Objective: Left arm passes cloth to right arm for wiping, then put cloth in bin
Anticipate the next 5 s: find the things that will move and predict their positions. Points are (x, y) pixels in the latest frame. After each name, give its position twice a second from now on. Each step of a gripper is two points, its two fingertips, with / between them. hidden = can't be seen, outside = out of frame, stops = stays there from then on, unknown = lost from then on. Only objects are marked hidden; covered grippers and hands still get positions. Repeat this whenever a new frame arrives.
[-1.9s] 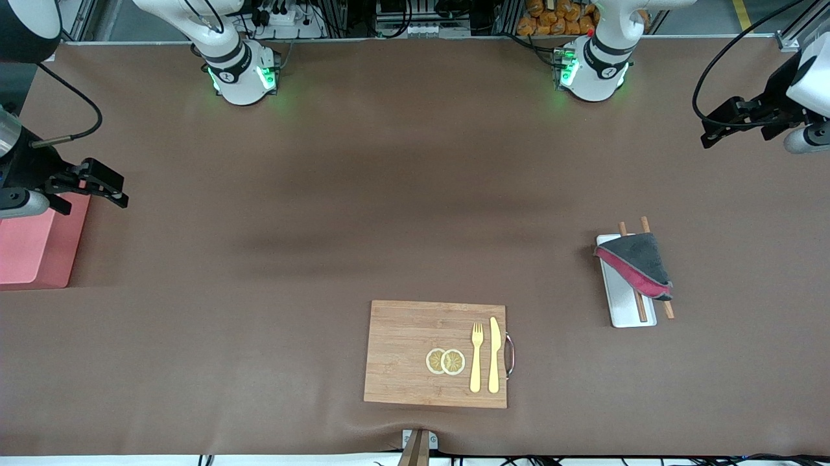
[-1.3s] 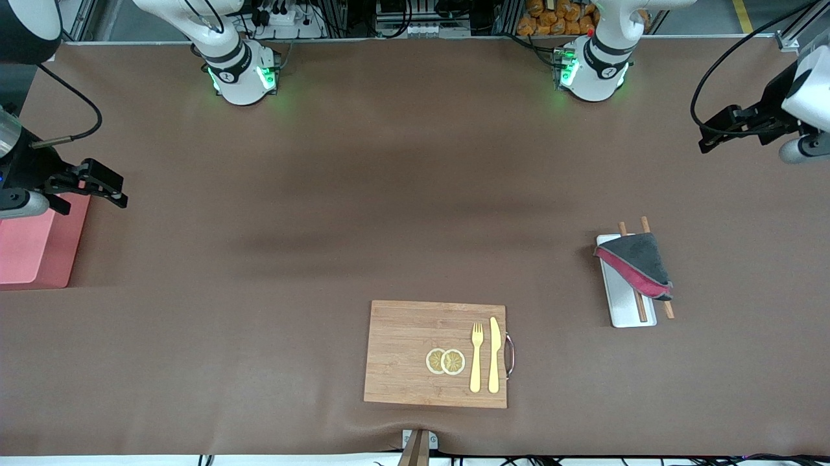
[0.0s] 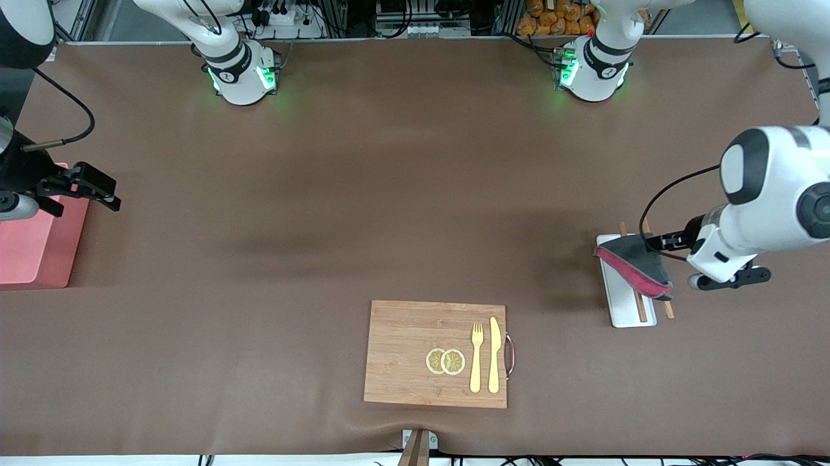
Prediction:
grey and pink cloth: (638, 264) (638, 264) (638, 264) (638, 264) (639, 264) (632, 261) (597, 247) (560, 234) (461, 223) (374, 220) (342, 217)
robot's left gripper: (650, 246)/(689, 240) (642, 260)/(668, 255) (648, 261)/(668, 257) (651, 260)/(664, 258) (655, 260)/(657, 260) (657, 262)/(658, 262) (638, 247)/(639, 247) (567, 223)/(569, 223) (462, 208)/(463, 208) (369, 208)/(370, 207) (335, 205)/(336, 204)
robot's right gripper: (63, 212)/(116, 206) (66, 213)/(118, 207) (66, 213)/(118, 208) (67, 213)/(119, 208) (64, 213)/(116, 208) (67, 213)/(118, 209) (67, 213)/(118, 209) (118, 182)/(156, 193) (216, 154)/(242, 183) (280, 173)/(298, 211) (311, 185)/(327, 224)

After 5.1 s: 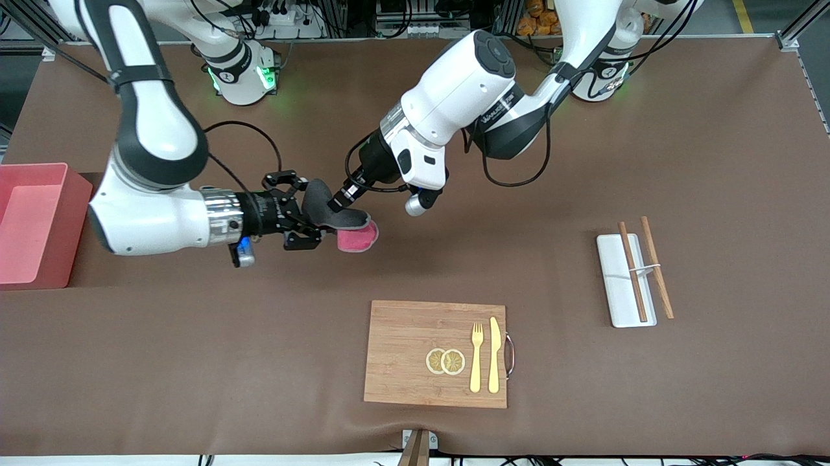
grey and pink cloth: (337, 216) (346, 215) (340, 223) (319, 242) (308, 267) (247, 280) (153, 282) (139, 280) (211, 279) (281, 277) (293, 250)
robot's left gripper: (332, 206)/(333, 205) (330, 212)/(331, 211) (331, 219)/(337, 211) (409, 232)/(438, 206) (524, 235)/(566, 222) (645, 231)/(694, 225) (676, 213)/(732, 206) (692, 197)/(745, 188) (705, 183)/(757, 174) stops
robot's right gripper: (319, 186)/(334, 225) (343, 201)/(347, 214) (340, 209)/(341, 211) (309, 235)/(310, 236) (298, 265)/(299, 266) (241, 282)/(243, 283) (138, 286)/(140, 286) (71, 296)/(74, 295) (160, 293)/(162, 292) (289, 281)/(290, 281) (307, 250)/(309, 251)

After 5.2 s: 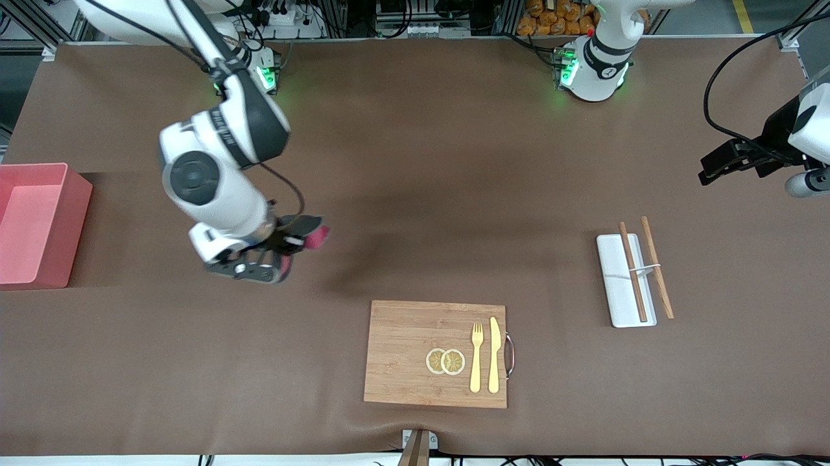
grey and pink cloth: (297, 241) (185, 232) (73, 223) (8, 227) (21, 246) stops
robot's left gripper: (703, 181)/(755, 173) (695, 180)/(747, 173) (688, 180)/(740, 174) (686, 183)/(738, 177) stops
robot's right gripper: (282, 252)/(285, 252) (152, 276)/(154, 276) (22, 257)/(25, 256) outside outside/(6, 244) outside/(0, 241) outside/(33, 246) (65, 264)/(108, 258) (164, 246)/(208, 248) (171, 240)/(216, 243) (175, 247)/(220, 249)

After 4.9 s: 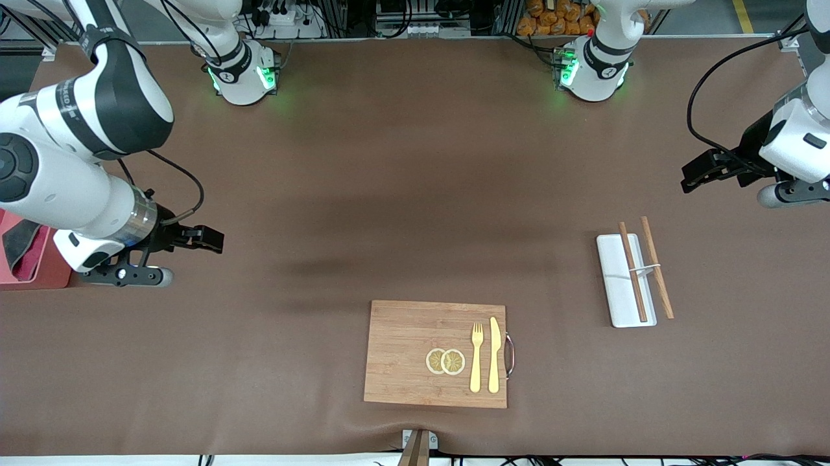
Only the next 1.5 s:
robot's right gripper: (173, 247)/(218, 248) (153, 250)/(201, 252) (55, 237)/(106, 238) (18, 211)/(72, 211)

